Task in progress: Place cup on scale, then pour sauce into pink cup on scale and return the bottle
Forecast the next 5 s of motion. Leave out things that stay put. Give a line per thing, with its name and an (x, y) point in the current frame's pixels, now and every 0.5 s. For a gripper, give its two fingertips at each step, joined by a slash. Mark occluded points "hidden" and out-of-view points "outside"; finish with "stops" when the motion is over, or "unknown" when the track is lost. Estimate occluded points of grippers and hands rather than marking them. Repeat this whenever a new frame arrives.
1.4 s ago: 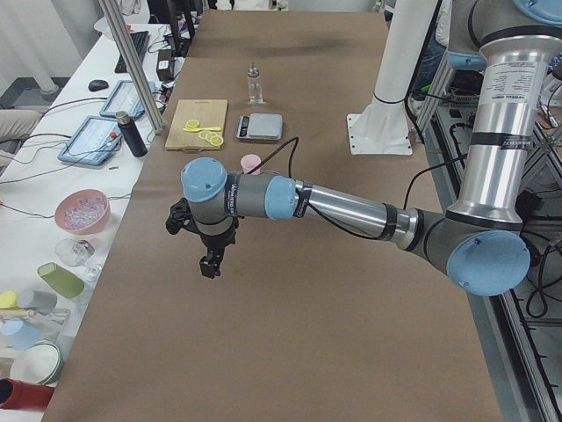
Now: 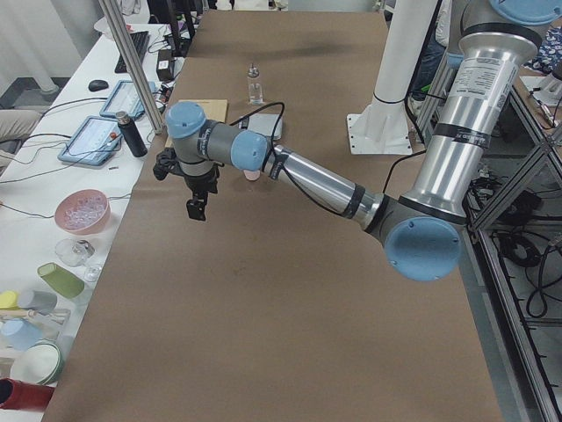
pink plastic cup: (251, 167) (251, 167) (251, 167) (251, 167) (251, 167) (251, 167) (251, 167) (251, 167) (251, 167) (249, 155) (246, 142)
robot's left gripper: (203, 217)/(214, 193) (216, 179)/(225, 158) (229, 167)/(237, 150) (236, 172)/(245, 155) (240, 176)/(248, 161) (241, 176)/(247, 163) (241, 175)/(247, 164) (243, 173)/(246, 167) (245, 172)/(246, 170) (245, 168)/(245, 167) (242, 148)/(243, 147)
robot's right gripper: (272, 6)/outside (273, 7)/outside (274, 7)/(274, 0) (275, 7)/outside (274, 7)/outside (275, 10)/(273, 3) (280, 21)/(276, 14) (285, 29)/(279, 22) (284, 33)/(278, 27) (282, 33)/(275, 27) (277, 34)/(270, 28)

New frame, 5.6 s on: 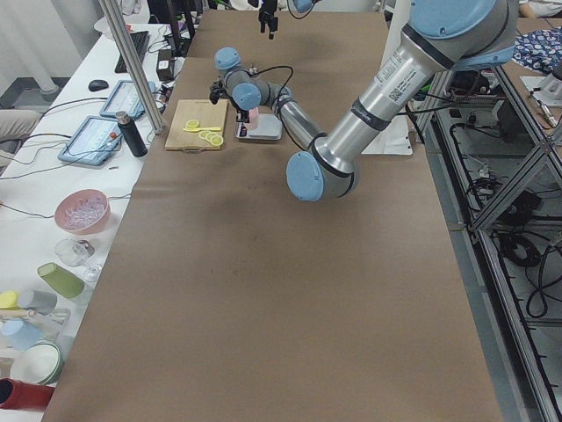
pink plastic cup: (250, 118) (257, 113) (261, 110) (261, 112) stops
robot's left gripper: (248, 124)/(248, 123) (258, 115)/(258, 115) (259, 114)/(259, 114) (255, 117)/(256, 116) (257, 120)/(257, 119) (258, 119)/(258, 117) (257, 118)/(260, 106) (254, 118)/(259, 101) (241, 122)/(247, 106) (232, 138)/(241, 122) (230, 141)/(239, 125)
robot's right gripper: (272, 39)/(264, 33) (264, 41)/(255, 34) (262, 49)/(253, 41) (263, 54)/(254, 46) (264, 56)/(255, 49) (264, 57)/(255, 49) (264, 57)/(255, 50) (265, 63)/(256, 56) (267, 71)/(258, 63) (267, 78)/(258, 70) (265, 81)/(256, 73)

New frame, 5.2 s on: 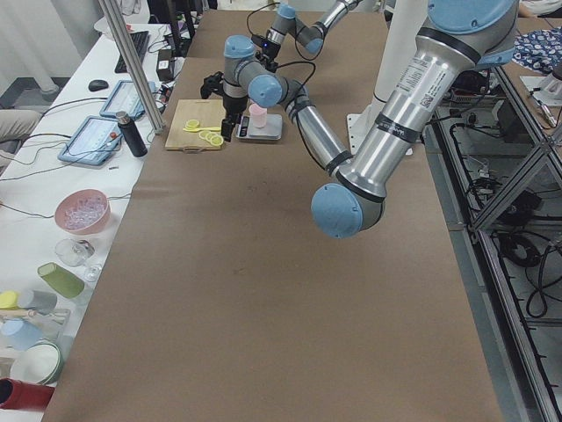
robot's right gripper: (265, 82)/(255, 74) (263, 82)/(254, 74) (262, 83)/(252, 75) (261, 85)/(251, 77) (261, 86)/(252, 78) (259, 87)/(252, 80) stops

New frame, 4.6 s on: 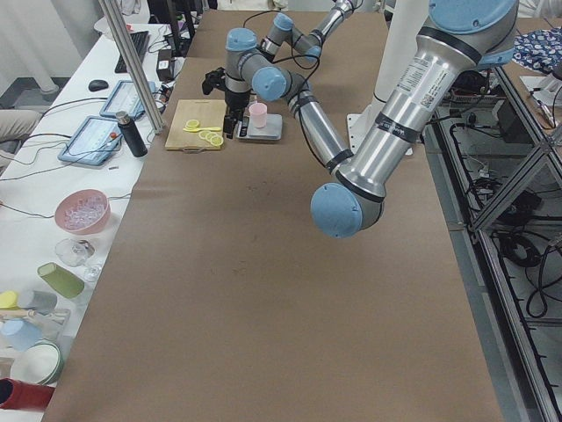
robot's left gripper: (230, 138)/(240, 122) (230, 139)/(240, 123) (230, 140)/(240, 124) (222, 159)/(234, 141) (218, 182)/(231, 162) (219, 209)/(232, 187) (224, 231)/(237, 207) (231, 240)/(244, 215) (232, 248)/(244, 221) (232, 258)/(243, 230) (231, 267)/(240, 238)
robot's right gripper: (253, 89)/(248, 83) (256, 84)/(250, 76) (258, 79)/(252, 71) (256, 76)/(251, 67) (257, 77)/(252, 66) (261, 81)/(255, 70) (263, 83)/(257, 71) (262, 83)/(255, 71) (262, 85)/(255, 73) stops

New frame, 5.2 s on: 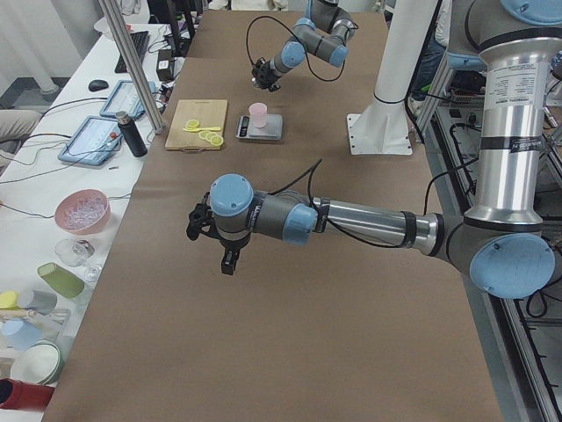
robot's right gripper: (265, 87)/(257, 75) (264, 84)/(257, 72) (262, 83)/(255, 71) (262, 80)/(254, 69) (263, 75)/(255, 63) (263, 71)/(255, 60) (263, 72)/(255, 61) (263, 72)/(255, 61) (263, 70)/(255, 59) stops

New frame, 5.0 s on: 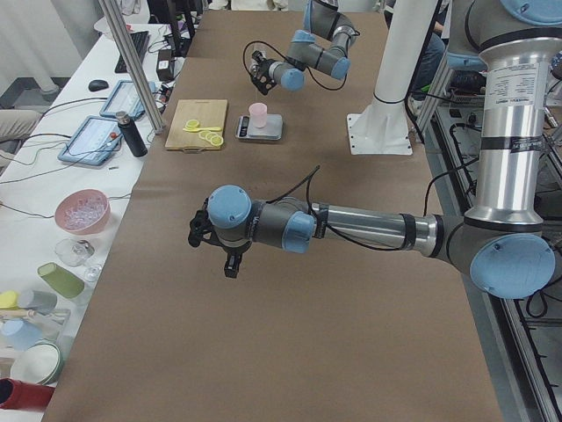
clear glass sauce bottle: (257, 72) (256, 73) (253, 72) (247, 69) (240, 64) (235, 55) (231, 46) (232, 46) (235, 50) (236, 54) (236, 56)
robot's left gripper: (235, 270)/(243, 240) (235, 269)/(243, 240) (234, 269)/(242, 239) (231, 265)/(240, 236) (227, 261)/(236, 232) (223, 259)/(233, 229) (220, 257)/(230, 228) (218, 255)/(229, 226) stops
robot's right gripper: (263, 67)/(254, 56) (263, 66)/(254, 56) (258, 73)/(251, 61) (251, 72)/(244, 60) (242, 72)/(235, 59) (232, 61)/(227, 50) (232, 51)/(227, 41) (236, 50)/(232, 41) (238, 53)/(234, 45) (237, 58)/(233, 50) (237, 60)/(234, 53)

